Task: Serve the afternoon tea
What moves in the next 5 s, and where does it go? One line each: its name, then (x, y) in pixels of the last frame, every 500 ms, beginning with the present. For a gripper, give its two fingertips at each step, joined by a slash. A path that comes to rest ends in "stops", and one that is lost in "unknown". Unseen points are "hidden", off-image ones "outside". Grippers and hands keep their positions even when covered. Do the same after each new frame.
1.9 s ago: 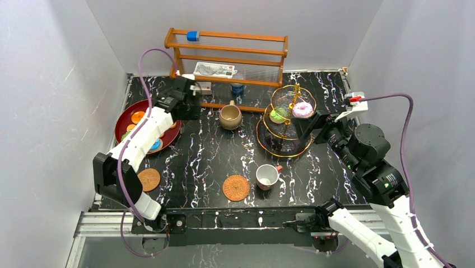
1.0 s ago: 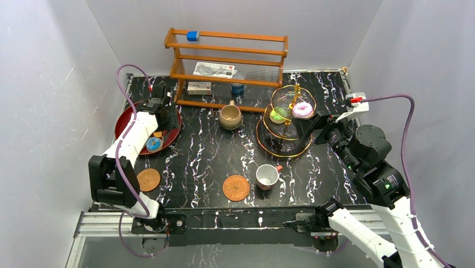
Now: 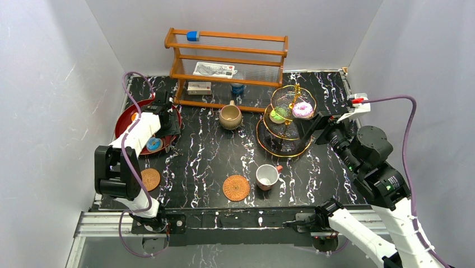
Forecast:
metal tongs: (168, 132) (168, 126) (168, 120) (179, 110) (192, 101) (222, 96) (242, 92) (255, 93) (263, 99) (267, 100) (267, 100)
yellow cookie: hidden hidden hidden hidden (200, 88) (242, 77) (265, 75) (280, 79) (288, 85) (291, 87) (291, 89)
robot's left gripper: (165, 136)/(174, 135) (166, 137)/(173, 136) (165, 130)/(172, 129) (171, 118)/(177, 117) (191, 102)/(197, 101) (222, 95)/(227, 94) (242, 96)/(247, 96) (255, 98)/(260, 98) (262, 103)/(267, 103) (265, 104)/(270, 105) (264, 104)/(270, 105)

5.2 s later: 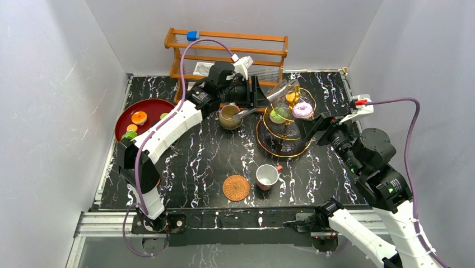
metal tongs: (267, 100) (259, 96) (250, 92) (228, 90) (192, 106) (163, 119) stops
robot's left gripper: (263, 104)/(270, 105) (262, 103)/(269, 103) (248, 96)/(255, 97) (212, 101)/(222, 102) (170, 113)/(180, 111) (161, 125)/(170, 122) (162, 126)/(170, 124) (159, 125)/(168, 123) (161, 124)/(169, 122) (160, 124)/(168, 122) (159, 120)/(168, 118)

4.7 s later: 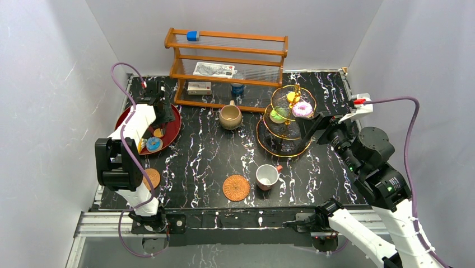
metal tongs: (163, 118) (160, 115) (163, 119) (164, 122) (163, 117) (171, 110) (191, 98) (221, 94) (244, 98) (252, 100) (252, 101)
green cookie: hidden hidden hidden hidden hidden (177, 103) (203, 86) (242, 80) (270, 84) (277, 88) (279, 92)
robot's left gripper: (160, 124)/(169, 121) (157, 119)/(166, 117) (159, 124)/(168, 122) (162, 127)/(168, 126) (163, 123)/(169, 121) (171, 110)/(176, 109) (190, 99)/(195, 98) (222, 97)/(227, 97) (245, 101)/(250, 101) (251, 104)/(256, 104) (252, 107)/(259, 107)

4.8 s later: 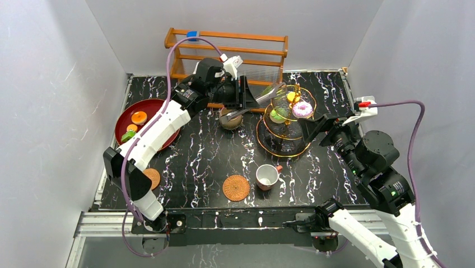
metal tongs: (254, 102) (247, 98) (240, 95) (213, 97) (182, 107) (162, 121) (158, 125) (159, 127) (157, 128) (157, 130) (161, 126)
green cookie: (279, 90) (280, 95) (281, 100) stops
robot's left gripper: (252, 106)/(259, 107) (251, 106)/(259, 106) (240, 99)/(249, 100) (211, 99)/(221, 100) (178, 113)/(187, 111) (158, 128)/(168, 125) (155, 133)/(164, 130) (154, 134)/(163, 131) (153, 135)/(162, 132) (155, 137)/(162, 134) (159, 133)/(165, 131)
robot's right gripper: (298, 117)/(321, 115) (298, 117)/(321, 115) (298, 117)/(321, 115) (293, 119)/(316, 117) (289, 121)/(311, 119) (289, 121)/(310, 119) (290, 122)/(311, 119) (291, 122)/(313, 120) (289, 122)/(311, 119) stops

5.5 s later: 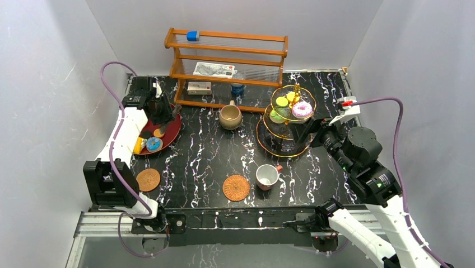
metal tongs: (168, 119) (191, 108) (215, 100) (241, 102) (259, 113) (260, 113) (260, 113) (251, 107) (233, 97) (198, 103) (181, 114)
black cookie: (175, 110) (202, 94) (232, 84) (265, 87) (284, 101) (286, 102) (284, 109) stops
robot's left gripper: (168, 121)/(174, 119) (191, 109)/(196, 108) (215, 101)/(220, 100) (239, 105)/(245, 106) (257, 115)/(263, 116) (257, 116)/(265, 117) (256, 115)/(264, 116) (248, 107)/(257, 108) (219, 101)/(230, 103) (185, 109)/(195, 109) (162, 126)/(172, 124)

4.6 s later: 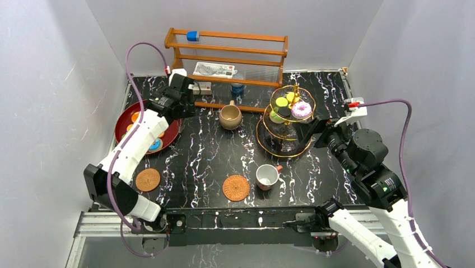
metal tongs: (188, 106) (179, 117) (171, 127) (164, 133) (159, 132) stops
robot's left gripper: (177, 112)/(187, 111) (162, 131)/(171, 129) (161, 140)/(169, 137) (165, 138)/(172, 135) (157, 138)/(165, 136) (152, 141)/(160, 138) (156, 143)/(164, 141) (165, 136)/(172, 133) (159, 136)/(166, 133) stops

